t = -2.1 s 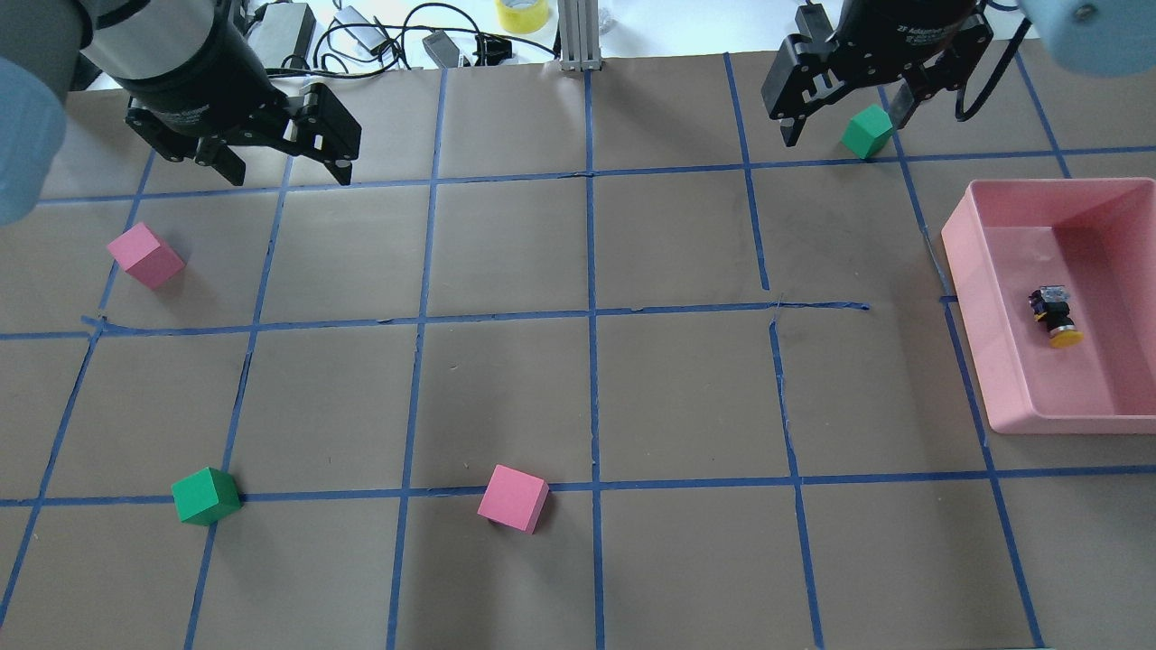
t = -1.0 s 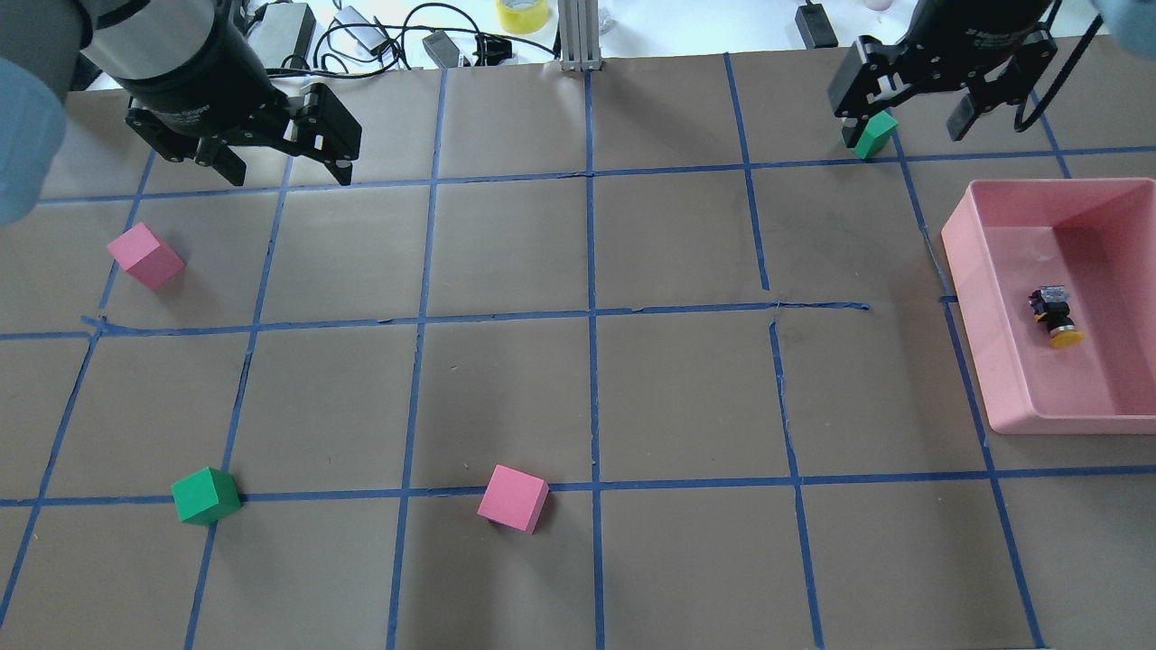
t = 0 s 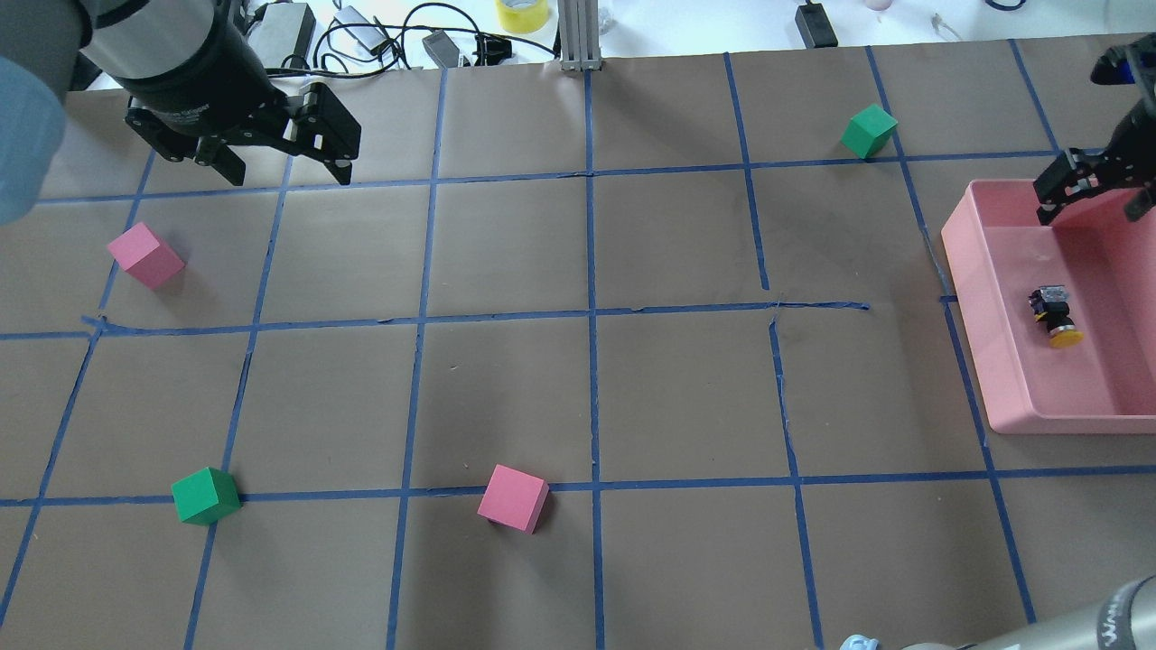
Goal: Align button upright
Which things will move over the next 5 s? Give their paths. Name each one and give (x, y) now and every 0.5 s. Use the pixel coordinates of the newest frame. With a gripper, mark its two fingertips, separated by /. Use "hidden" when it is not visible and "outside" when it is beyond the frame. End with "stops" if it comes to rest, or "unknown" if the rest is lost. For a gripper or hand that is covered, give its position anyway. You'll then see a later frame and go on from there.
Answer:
robot's right gripper: (1047, 218)/(1128, 215) (1076, 253)/(1154, 254) (1073, 257)/(1149, 259) (1070, 261)/(1146, 262) (1051, 267)/(1123, 269) (1031, 268)/(1098, 271) (1023, 269)/(1089, 273) (1022, 276)/(1088, 279) (1018, 294)/(1084, 298) (1021, 306)/(1085, 308) (1035, 315)/(1074, 316)

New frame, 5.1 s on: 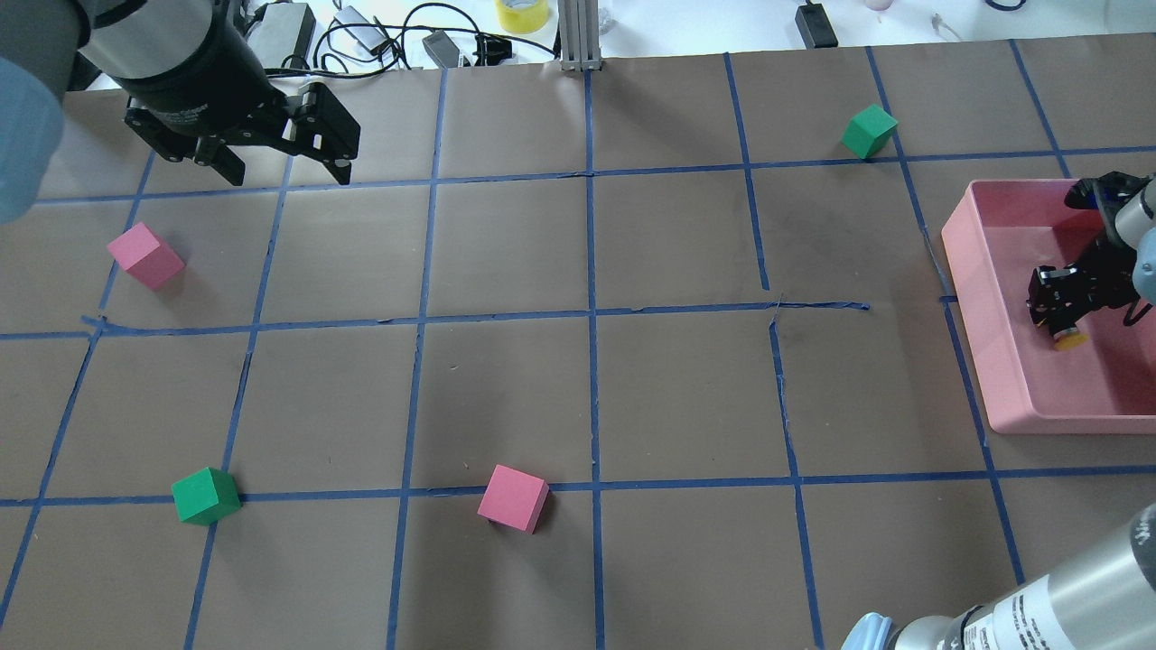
yellow-capped black push button: (1058, 318) (1085, 295) (1093, 238) (968, 165) (742, 194) (620, 242) (577, 291) (576, 309) stops
robot's left gripper: (246, 178)/(344, 176) (246, 178)/(343, 176) (246, 178)/(343, 176) (246, 178)/(344, 176) (246, 179)/(343, 177) (247, 179)/(344, 177) (250, 179)/(347, 177) (252, 181)/(349, 178) (251, 181)/(348, 179) (252, 187)/(349, 184) (264, 204)/(360, 199)
robot's right gripper: (1037, 316)/(1071, 317) (1057, 296)/(1089, 297) (1071, 232)/(1106, 230) (934, 163)/(970, 158) (713, 186)/(747, 184) (600, 235)/(632, 237) (563, 281)/(591, 285) (564, 304)/(591, 308) (559, 305)/(591, 310) (551, 274)/(617, 279) (702, 220)/(779, 214)

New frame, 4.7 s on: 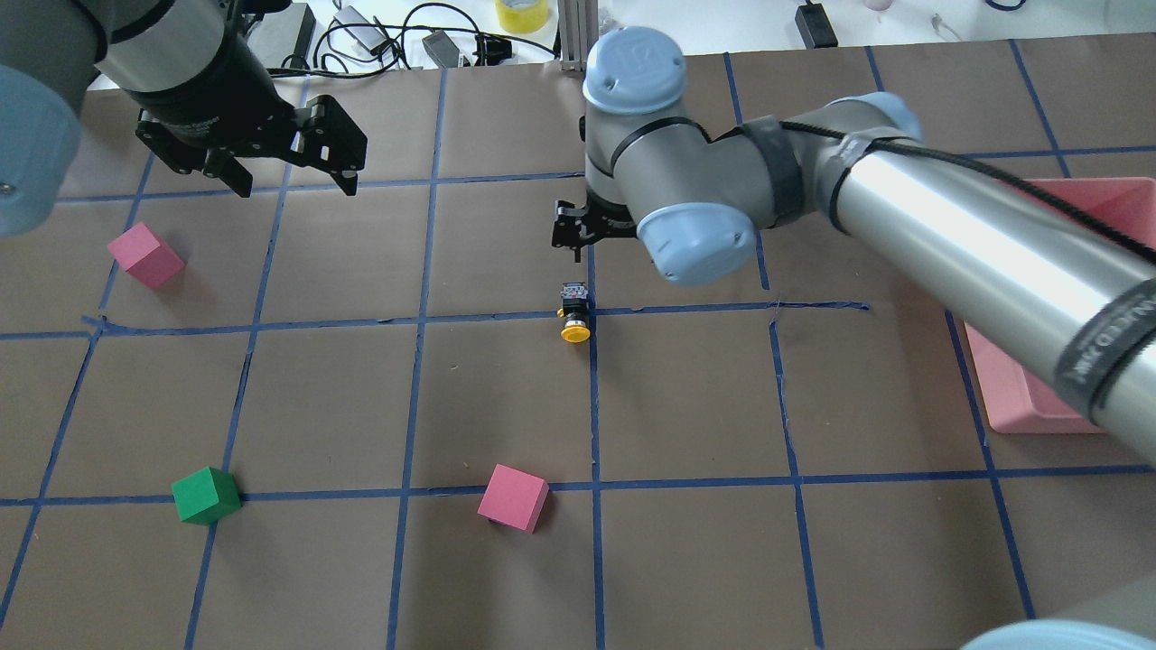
yellow-capped black push button: (574, 312) (574, 312) (574, 312) (574, 312) (574, 312) (574, 312) hidden hidden hidden (571, 287) (566, 286)
robot's left gripper: (254, 190)/(350, 187) (273, 210)/(368, 204) (368, 224)/(455, 216) (451, 247)/(530, 235) (499, 300)/(568, 294) (522, 320)/(586, 315) (541, 329)/(603, 326) (555, 324)/(609, 325) (569, 318)/(595, 319) (556, 299)/(584, 300) (553, 297)/(583, 289)
robot's right gripper: (580, 258)/(649, 259) (753, 213)/(836, 205) (809, 197)/(901, 182) stops

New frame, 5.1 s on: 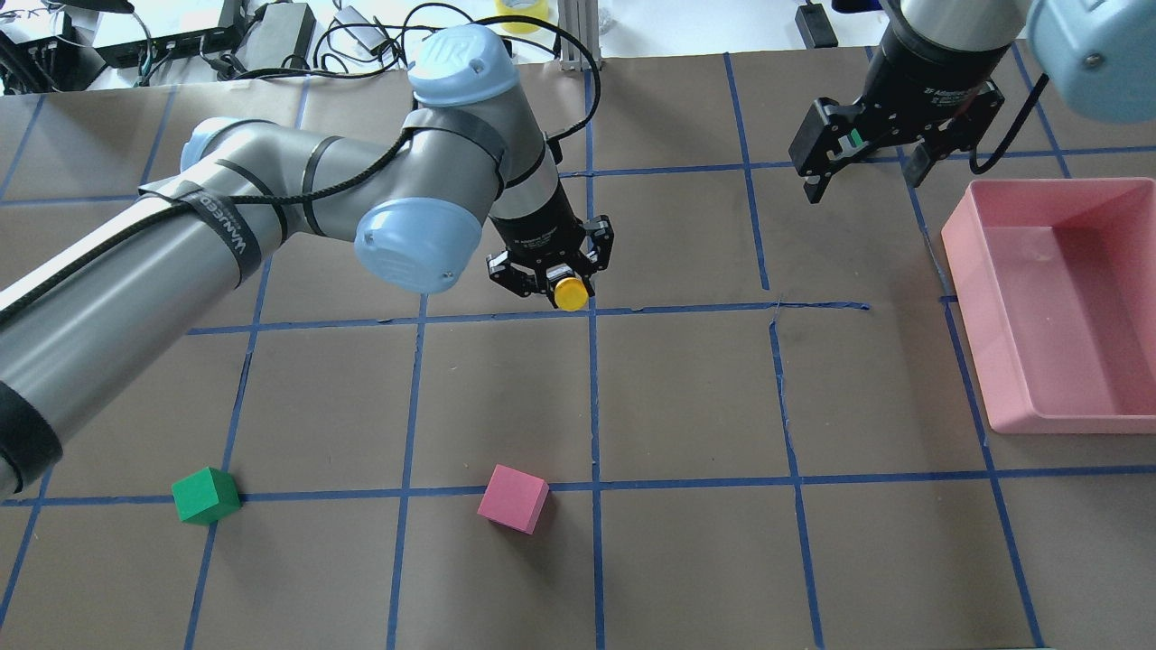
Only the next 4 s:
yellow-capped black push button: (565, 285) (588, 274) (591, 273) (592, 285) (591, 294) (589, 303) stops
robot's left gripper: (559, 300)/(588, 289) (589, 288)/(609, 264) (592, 282)/(607, 258) (593, 297)/(608, 273) (593, 303)/(607, 279) (577, 314)/(607, 264) (510, 286)/(554, 234) (406, 251)/(478, 215) (296, 219)/(388, 205)

